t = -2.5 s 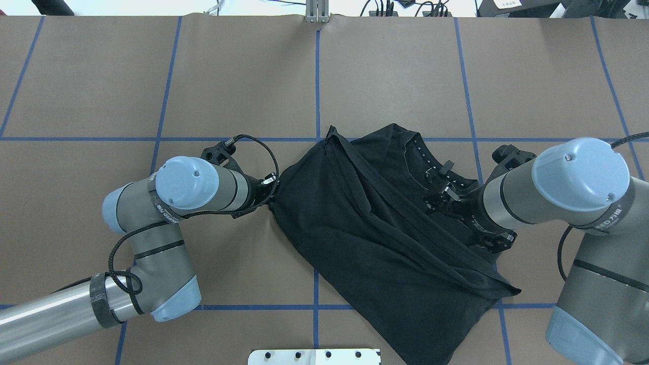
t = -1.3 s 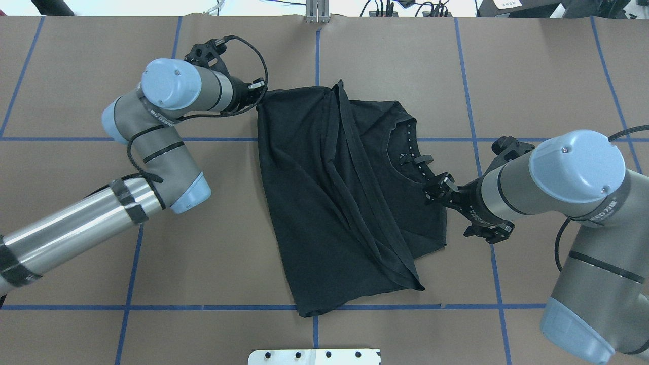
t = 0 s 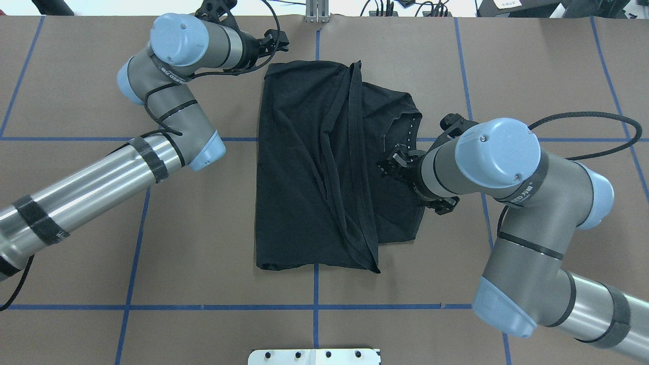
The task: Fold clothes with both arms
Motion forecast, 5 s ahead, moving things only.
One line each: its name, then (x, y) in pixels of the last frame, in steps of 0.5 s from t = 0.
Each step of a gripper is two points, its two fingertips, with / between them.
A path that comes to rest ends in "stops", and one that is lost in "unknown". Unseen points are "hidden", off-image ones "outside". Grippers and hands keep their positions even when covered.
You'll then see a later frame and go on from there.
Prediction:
black T-shirt: (331, 165) (331, 165) (331, 165) (331, 165) (332, 165) (332, 165) (332, 165) (333, 164) (341, 167) (346, 171) (347, 171)
robot's left gripper: (257, 64)/(284, 49) (231, 84)/(261, 66) (201, 88)/(232, 73) (181, 98)/(214, 83) (170, 105)/(203, 89) (169, 107)/(202, 91) (169, 108)/(202, 92) (171, 109)/(203, 93) stops
robot's right gripper: (385, 175)/(419, 202) (362, 202)/(396, 217) (367, 239)/(393, 231) (364, 266)/(387, 249) (366, 273)/(384, 257) (363, 271)/(379, 256) (368, 262)/(370, 260) (382, 237)/(382, 237) (416, 244)/(416, 244) (423, 259)/(425, 258) (418, 253)/(430, 248)

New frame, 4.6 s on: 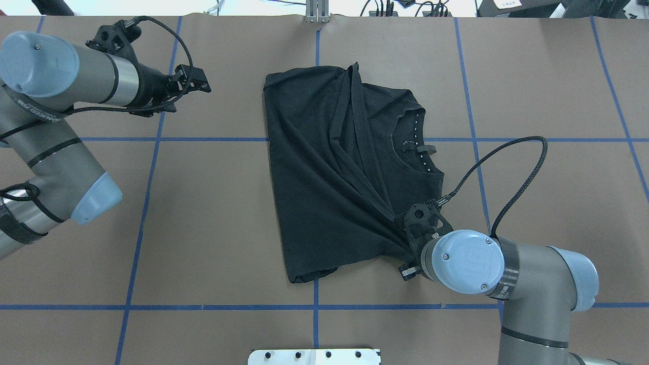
robot's left gripper: (176, 107)/(207, 89) (175, 108)/(207, 90) (175, 109)/(207, 92) (175, 111)/(206, 94) (174, 111)/(206, 94) (174, 111)/(206, 94) (175, 111)/(206, 94) (175, 111)/(207, 93) (175, 111)/(206, 93) (193, 119)/(220, 94) (241, 185)/(263, 152)
robot's right gripper: (422, 260)/(425, 259) (418, 248)/(431, 244) (404, 235)/(421, 238) (404, 227)/(431, 239) (408, 223)/(435, 236) (411, 222)/(436, 233) (415, 221)/(435, 230) (419, 223)/(431, 229) (423, 225)/(424, 226) (428, 225)/(429, 226) (430, 226)/(431, 227)

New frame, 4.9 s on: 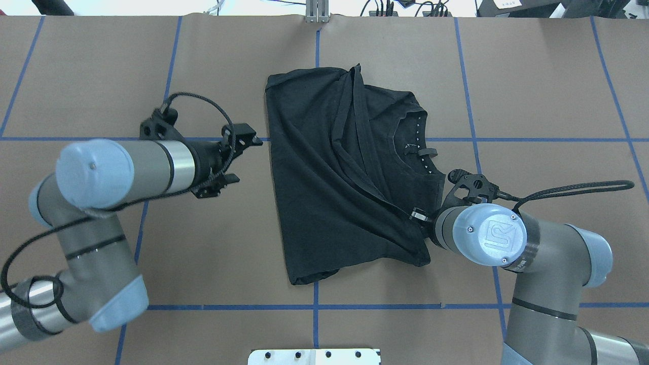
black T-shirt: (349, 173) (349, 173) (349, 173) (349, 173) (349, 173) (349, 174) (352, 178) (347, 162) (337, 135) (334, 121) (334, 121)
robot's left gripper: (235, 171)/(257, 138) (263, 247)/(283, 214) (278, 270)/(297, 241) (283, 274)/(300, 249) (290, 273)/(303, 254) (298, 267)/(298, 266) (301, 258)/(301, 258) (272, 179)/(273, 179) (256, 109)/(257, 108) (252, 66)/(255, 62) (233, 56)/(254, 29)
robot's right gripper: (430, 226)/(431, 227) (430, 226)/(431, 227) (429, 226)/(430, 226) (429, 226)/(430, 227) (428, 226)/(430, 227) (428, 226)/(430, 227) (433, 228)/(434, 228) (420, 194)/(421, 194) (415, 146)/(417, 146) (398, 109)/(403, 111) (391, 83)/(421, 96)

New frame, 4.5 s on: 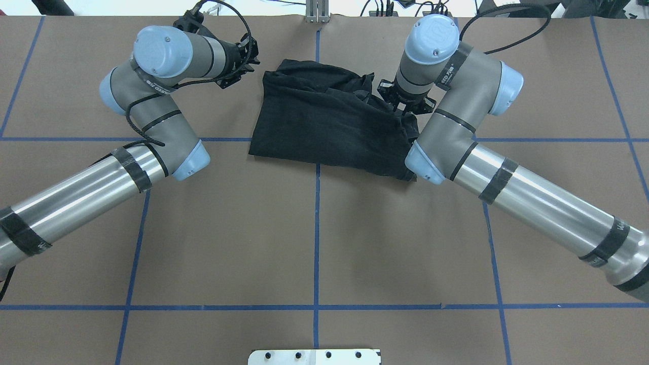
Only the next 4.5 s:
robot's left gripper: (252, 66)/(255, 62) (233, 56)/(254, 29) (203, 58)/(232, 38) (102, 59)/(141, 61) outside outside outside outside outside outside
robot's right gripper: (398, 109)/(403, 111) (391, 83)/(421, 96) (422, 83)/(458, 95) (510, 84)/(552, 84) (598, 97)/(640, 93) outside outside stops

